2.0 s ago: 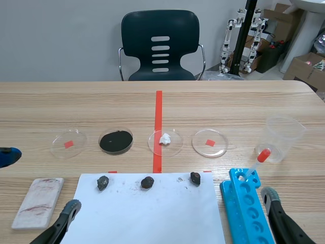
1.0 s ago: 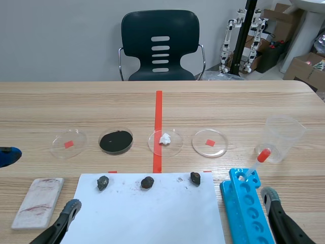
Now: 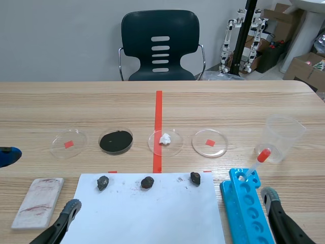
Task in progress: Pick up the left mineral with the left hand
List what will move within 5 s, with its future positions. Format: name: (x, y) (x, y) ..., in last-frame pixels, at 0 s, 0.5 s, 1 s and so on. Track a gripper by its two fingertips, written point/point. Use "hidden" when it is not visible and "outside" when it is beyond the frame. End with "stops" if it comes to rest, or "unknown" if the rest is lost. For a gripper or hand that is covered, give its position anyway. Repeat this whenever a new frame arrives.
robot's left gripper: (20, 159)/(74, 199) (31, 160)/(81, 184) (53, 134)/(98, 136) (75, 152)/(119, 143) (94, 167)/(136, 163) (82, 174)/(125, 174) (78, 176)/(120, 178) (80, 181)/(122, 183) (90, 183)/(120, 184) (105, 181)/(115, 181) (106, 181)/(114, 181)

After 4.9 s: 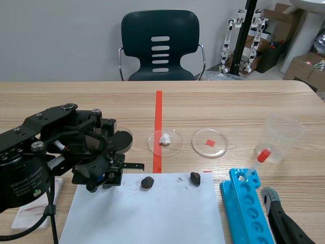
dark gray mineral rock: (105, 182) (106, 177) (109, 168) (107, 173) stops
robot's left gripper: (106, 181)/(114, 181) (107, 168)/(110, 168) (95, 152)/(98, 152) (95, 152)/(98, 152) (100, 164)/(109, 164) (93, 167)/(118, 167) (97, 174)/(119, 174) (106, 173)/(112, 173) (104, 170)/(119, 170) (106, 170)/(120, 170) (110, 170)/(116, 170)

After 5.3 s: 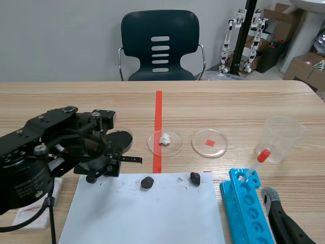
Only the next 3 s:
dark gray mineral rock: hidden (74, 136) (68, 145) (62, 159) (62, 164) stops
robot's left gripper: (106, 167)/(112, 167) (68, 132)/(75, 133) (55, 143)/(63, 146) (60, 164)/(69, 170) stops

